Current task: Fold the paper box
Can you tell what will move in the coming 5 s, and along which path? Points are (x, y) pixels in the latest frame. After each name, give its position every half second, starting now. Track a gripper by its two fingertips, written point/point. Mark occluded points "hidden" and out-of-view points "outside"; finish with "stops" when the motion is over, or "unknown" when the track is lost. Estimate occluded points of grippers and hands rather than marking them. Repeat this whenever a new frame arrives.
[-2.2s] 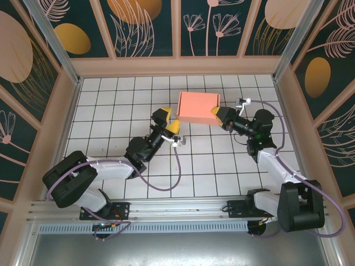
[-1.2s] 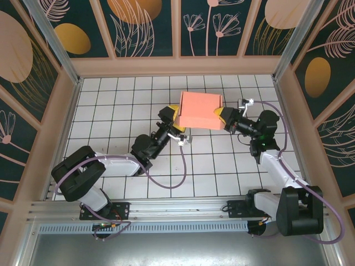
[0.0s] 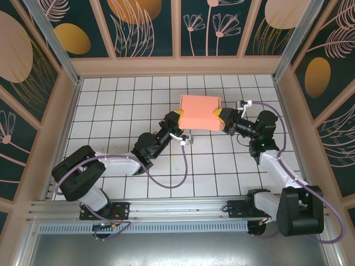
pink paper box: (200, 112) (197, 115) (193, 125) (189, 139) (187, 150) (187, 151) (187, 152) (187, 152) (187, 152) (188, 150) (189, 149)
robot's left gripper: (183, 112)/(184, 116) (181, 115)/(183, 120) (175, 126)/(178, 132) (171, 139)/(175, 146) (170, 150)/(174, 156) (170, 152)/(173, 158) (171, 152)/(174, 158) (171, 152)/(174, 158) (171, 152)/(175, 158) (173, 150)/(176, 156) (174, 149)/(178, 155)
robot's right gripper: (214, 112)/(214, 117) (221, 109)/(222, 117) (234, 113)/(242, 118) (215, 126)/(228, 121) (207, 139)/(217, 130) (205, 143)/(211, 135) (205, 144)/(208, 139) (203, 143)/(206, 139) (204, 141)/(204, 141) stops

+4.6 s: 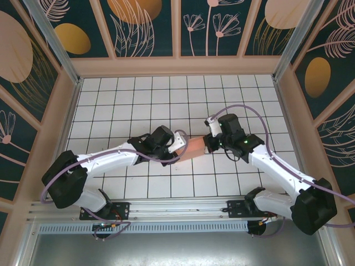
pink paper box: (189, 149) (190, 149) (188, 151) (186, 152) (184, 154) stops
robot's left gripper: (173, 150)/(177, 156) (174, 149)/(178, 156) (172, 144)/(180, 156) (171, 138)/(183, 153) (157, 129)/(176, 135) (152, 147)/(166, 148) (157, 154)/(163, 154) (162, 152)/(164, 152) (164, 152)/(164, 152) (167, 152)/(167, 152) (167, 154)/(167, 154)
robot's right gripper: (204, 139)/(204, 139) (205, 139)/(205, 139) (202, 143)/(202, 143) stops

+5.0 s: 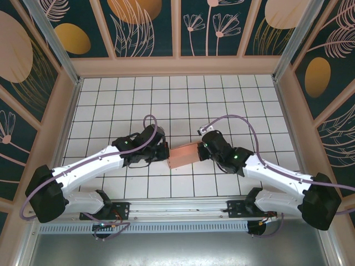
pink paper box: (185, 155) (185, 155) (186, 155) (187, 154) (187, 153) (187, 153) (189, 153) (191, 152) (192, 152) (192, 151) (195, 151)
robot's left gripper: (167, 154)/(167, 154) (168, 155)/(168, 155) (169, 154)/(169, 154) (170, 154)/(170, 154) (164, 150)/(175, 150) (166, 151)/(175, 149) (171, 152)/(175, 151) (173, 151)/(175, 151) (176, 150)/(176, 150) (173, 151)/(179, 150) (178, 149)/(179, 149)
robot's right gripper: (201, 143)/(201, 143) (201, 146)/(201, 146) (197, 142)/(206, 138) (200, 140)/(209, 139) (201, 144)/(209, 144) (200, 144)/(209, 144) (198, 144)/(209, 144) (207, 145)/(212, 146) (205, 143)/(211, 144) (207, 143)/(211, 143) (203, 138)/(214, 139)

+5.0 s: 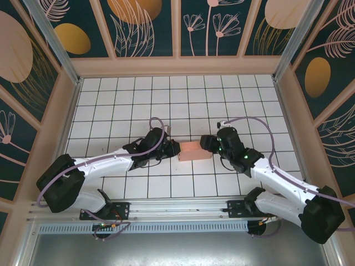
pink paper box: (195, 151) (195, 151) (196, 151) (197, 151) (198, 150) (199, 150) (200, 150) (200, 150) (201, 150) (204, 144) hidden
robot's left gripper: (178, 149)/(179, 149) (178, 149)/(179, 149) (179, 149)/(180, 148) (180, 148)/(181, 148) (180, 148)/(183, 147) (175, 143)/(186, 142) (146, 131)/(164, 128) (139, 136)/(157, 132) (138, 139)/(156, 135) (137, 139)/(156, 135) (137, 143)/(155, 139)
robot's right gripper: (203, 138)/(214, 140) (197, 142)/(214, 142) (199, 147)/(217, 147) (210, 144)/(215, 145) (214, 143)/(219, 144) (208, 136)/(222, 133) (195, 146)/(206, 131) (188, 151)/(191, 134) (187, 151)/(189, 141) (190, 144)/(192, 136) (200, 118)/(204, 111)

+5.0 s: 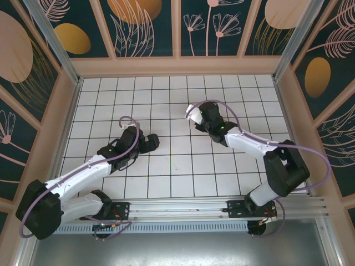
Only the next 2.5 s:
robot's left gripper: (137, 143)/(155, 139) (137, 143)/(155, 138) (135, 131)/(154, 131) (106, 124)/(127, 124) (94, 126)/(114, 123) (95, 123)/(115, 120)
robot's right gripper: (200, 118)/(204, 111) (196, 124)/(202, 113) (198, 116)/(215, 104) (238, 124)/(258, 124) (240, 123)/(258, 125) (239, 120)/(257, 122)

